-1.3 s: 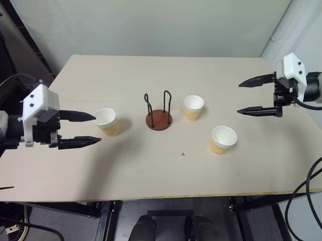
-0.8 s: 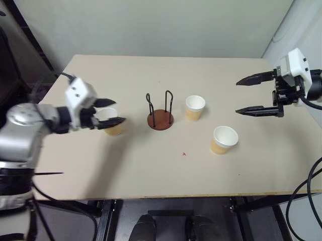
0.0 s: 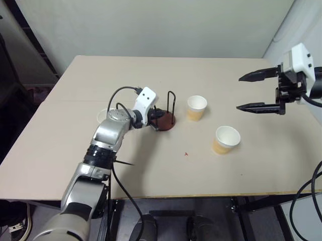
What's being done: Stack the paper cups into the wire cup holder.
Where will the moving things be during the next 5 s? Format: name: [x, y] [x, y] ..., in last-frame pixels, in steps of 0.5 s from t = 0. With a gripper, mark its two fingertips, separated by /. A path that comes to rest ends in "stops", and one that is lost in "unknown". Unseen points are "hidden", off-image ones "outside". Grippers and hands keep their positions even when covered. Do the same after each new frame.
wire cup holder with wooden base: [162, 113] [176, 130] [190, 149] [190, 149] [189, 149] [185, 150] [183, 150] [182, 150] stops
orange and white paper cup: [226, 140] [227, 140] [228, 140] [228, 140] [225, 140] [221, 114] [197, 124] [189, 134] [186, 141] [184, 146] [181, 146]
orange and white paper cup: [197, 108] [198, 108] [198, 109] [198, 109] [196, 109] [192, 108] [189, 108] [188, 107] [187, 107] [187, 106] [192, 100]
orange and white paper cup: [111, 122] [112, 122] [113, 123] [112, 123] [109, 124] [106, 126] [103, 128] [101, 128] [99, 129] [98, 129] [95, 130]
left gripper: [166, 111]/[164, 114] [178, 128]/[178, 131] [192, 147]/[193, 151] [174, 145]/[181, 160] [147, 124]/[156, 143] [128, 121]/[135, 142] [126, 126]/[133, 148] [133, 121]/[141, 140] [140, 113]/[151, 128] [145, 106]/[159, 119] [145, 113]/[152, 134]
right gripper: [238, 80]/[236, 107] [235, 92]/[235, 120] [229, 108]/[233, 136] [226, 126]/[230, 151] [224, 144]/[225, 155] [229, 116]/[226, 123] [204, 126]/[202, 132] [192, 123]/[191, 131] [186, 113]/[186, 124] [183, 106]/[181, 116] [200, 102]/[195, 111]

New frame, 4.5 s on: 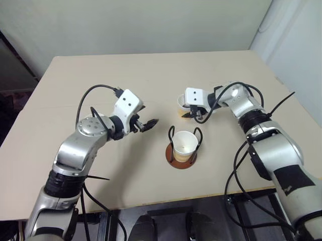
wire cup holder with wooden base: [182, 150] [180, 150] [177, 147] stops
orange and white paper cup: [184, 146] [181, 146] [177, 144] [177, 145] stops
orange and white paper cup: [187, 106] [192, 100] [186, 116] [178, 138] [176, 142] stops
orange and white paper cup: [98, 129] [95, 130] [94, 131] [92, 131] [90, 131] [87, 132] [121, 128] [155, 125] [175, 126] [174, 134] [175, 138]
left gripper: [145, 106]/[159, 119] [145, 113]/[152, 134] [143, 126]/[145, 151] [138, 127]/[141, 151] [113, 124]/[117, 146] [90, 126]/[93, 145] [120, 126]/[123, 140] [151, 126]/[153, 135] [169, 129]/[170, 135] [166, 115]/[165, 128] [128, 126]/[129, 141]
right gripper: [183, 106]/[181, 116] [200, 102]/[195, 111] [193, 119]/[190, 127] [182, 128]/[189, 144] [167, 104]/[172, 129] [154, 79]/[156, 111] [186, 88]/[190, 120] [218, 97]/[224, 129] [237, 103]/[243, 136] [230, 104]/[235, 134] [228, 104]/[231, 129]

